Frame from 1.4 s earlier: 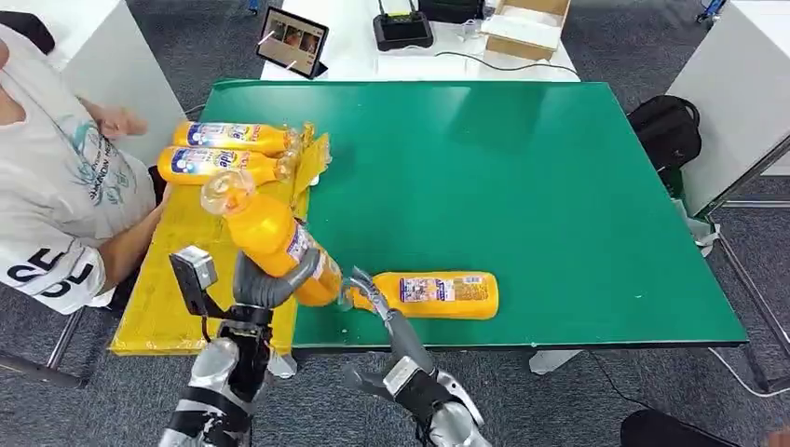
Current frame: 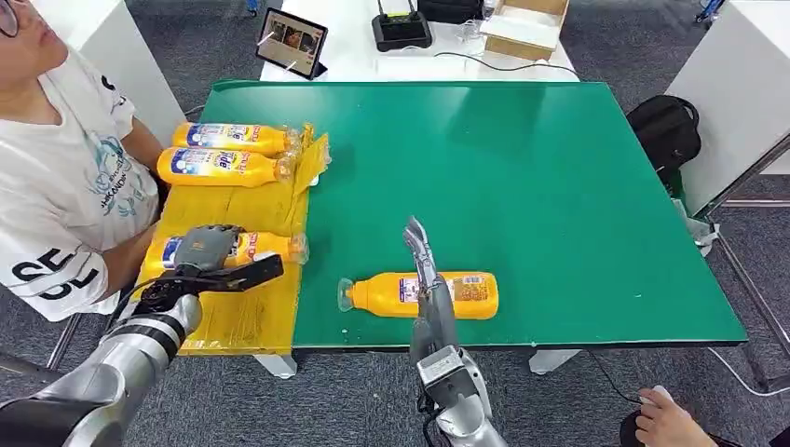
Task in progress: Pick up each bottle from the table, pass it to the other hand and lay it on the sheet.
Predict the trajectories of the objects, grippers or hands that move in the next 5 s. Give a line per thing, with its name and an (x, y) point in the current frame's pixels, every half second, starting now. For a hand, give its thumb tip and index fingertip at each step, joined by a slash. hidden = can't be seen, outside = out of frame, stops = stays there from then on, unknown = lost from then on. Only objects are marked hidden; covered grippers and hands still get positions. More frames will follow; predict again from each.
orange detergent bottle: (222, 253) (223, 254) (223, 255) (223, 256) (223, 257) (222, 258) (225, 257) (210, 204) stops
orange detergent bottle: (422, 295) (422, 295) (422, 295) (422, 295) (422, 295) (422, 295) (418, 284) (410, 283) (405, 280) (400, 277) (400, 259)
left robot hand: (232, 268)/(238, 228) (245, 270)/(245, 221) (258, 272)/(251, 213) (264, 274)/(248, 210) (243, 273)/(202, 220) (237, 279)/(174, 236) (253, 280)/(195, 235) (272, 275)/(220, 228) (275, 278)/(225, 231) (279, 280)/(230, 233) (290, 288)/(252, 231)
right robot hand: (415, 325)/(410, 222) (414, 324)/(407, 228) (413, 324)/(404, 234) (416, 322)/(407, 239) (432, 316)/(435, 241) (446, 312)/(463, 242) (453, 309)/(460, 242) (454, 307)/(452, 243) (449, 306)/(447, 249) (444, 304)/(442, 256) (438, 301)/(453, 249)
human hand on the left: outside outside outside outside outside (165, 235)/(201, 222) (163, 253)/(195, 232) (149, 198)/(172, 190) (149, 171)/(167, 169) (149, 144)/(163, 147) outside
human hand on the right: (662, 393)/(641, 391) (694, 393)/(689, 394) (726, 393)/(737, 396) (752, 393)/(775, 398) outside outside outside outside outside outside outside

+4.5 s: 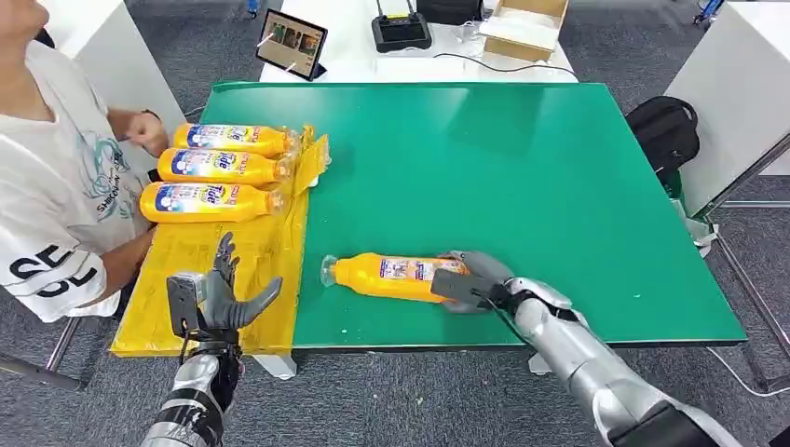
orange detergent bottle: (400, 277) (400, 259) (400, 241) (370, 250) (322, 280) (302, 295) (303, 299) (304, 301) (291, 286) (220, 212) (197, 234)
left robot hand: (279, 280)/(230, 233) (290, 288)/(252, 231) (302, 295)/(275, 228) (319, 308)/(288, 243) (330, 317)/(291, 252) (334, 318)/(293, 258) (336, 317)/(296, 269) (337, 317)/(295, 273) (325, 301)/(278, 261) (257, 221)/(195, 204) (214, 246)/(203, 210)
right robot hand: (444, 304)/(442, 256) (438, 301)/(453, 249) (432, 299)/(465, 242) (405, 313)/(438, 252) (361, 341)/(386, 278) (337, 356)/(360, 293) (329, 361)/(353, 298) (328, 364)/(352, 300) (329, 363)/(351, 293) (334, 349)/(353, 258) (400, 328)/(403, 232)
human hand on the left: (149, 144)/(163, 147) outside outside outside outside outside outside outside (105, 82)/(115, 86) (64, 22)/(53, 7) outside
human hand on the right: outside outside outside outside outside outside outside outside (773, 430)/(763, 437) (739, 417)/(727, 431) (701, 411)/(683, 412)

